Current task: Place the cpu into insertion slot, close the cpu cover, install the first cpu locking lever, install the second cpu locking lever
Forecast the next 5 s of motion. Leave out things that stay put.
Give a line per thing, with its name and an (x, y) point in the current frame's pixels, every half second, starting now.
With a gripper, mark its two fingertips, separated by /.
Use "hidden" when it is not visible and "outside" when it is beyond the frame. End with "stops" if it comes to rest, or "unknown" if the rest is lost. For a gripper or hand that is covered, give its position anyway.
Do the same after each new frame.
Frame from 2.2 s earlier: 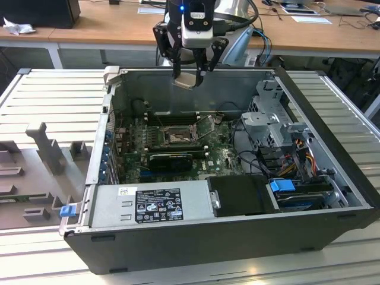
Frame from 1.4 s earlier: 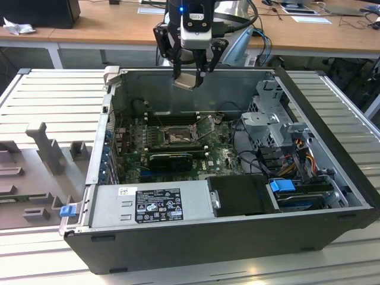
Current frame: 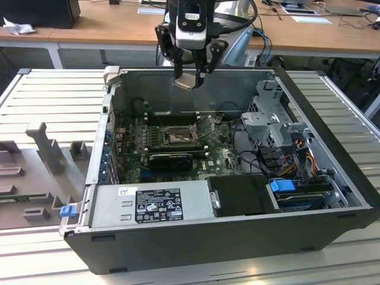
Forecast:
gripper: (198, 93)/(180, 86) (198, 94)/(181, 86) (198, 95)/(182, 86) (198, 95)/(183, 86) (198, 96)/(183, 86) (198, 96)/(184, 86) (197, 97)/(185, 86) stops

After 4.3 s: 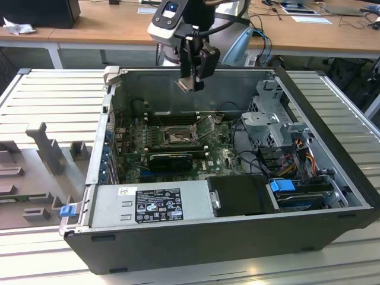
silver square CPU: (189, 84) (190, 84) (190, 85) (190, 85) (191, 86) (191, 88) (191, 92) (190, 94) (190, 97) (190, 99) (189, 102)
gripper: (197, 98)/(186, 86) (197, 98)/(187, 87) (197, 99)/(188, 87) (196, 99)/(188, 87) (195, 101)/(190, 88) (195, 104)/(190, 91) (194, 107)/(190, 94) (194, 109)/(190, 96) (193, 111)/(190, 99) (193, 114)/(189, 101) (193, 116)/(189, 103)

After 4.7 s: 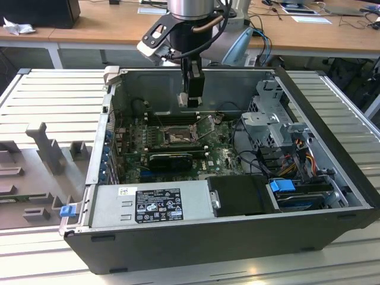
silver square CPU: (189, 100) (189, 103) (189, 105) (188, 107) (188, 109) (188, 110) (188, 112) (187, 115) (185, 117) (183, 119) (183, 121)
gripper: (193, 115)/(189, 102) (192, 117)/(189, 104) (192, 119)/(189, 106) (192, 121)/(189, 108) (192, 123)/(189, 110) (191, 125)/(188, 112) (191, 127)/(188, 114) (190, 129)/(187, 116) (187, 131)/(185, 118) (186, 135)/(183, 122) (185, 137)/(182, 124)

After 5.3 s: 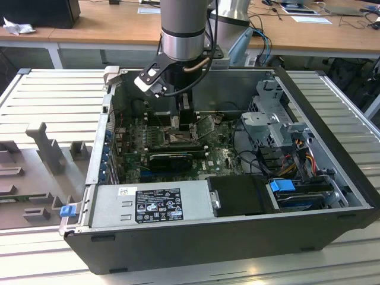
silver square CPU: (182, 122) (182, 125) (182, 128) (182, 130) (181, 131) (181, 132) stops
metal CPU socket cover: (204, 127) (204, 127) (204, 127) (202, 127) (198, 127) (195, 127) stops
gripper: (184, 137)/(182, 125) (184, 140)/(182, 128) (184, 143)/(183, 130) (184, 145)/(183, 132) (184, 145)/(182, 133) (183, 146)/(181, 134) stops

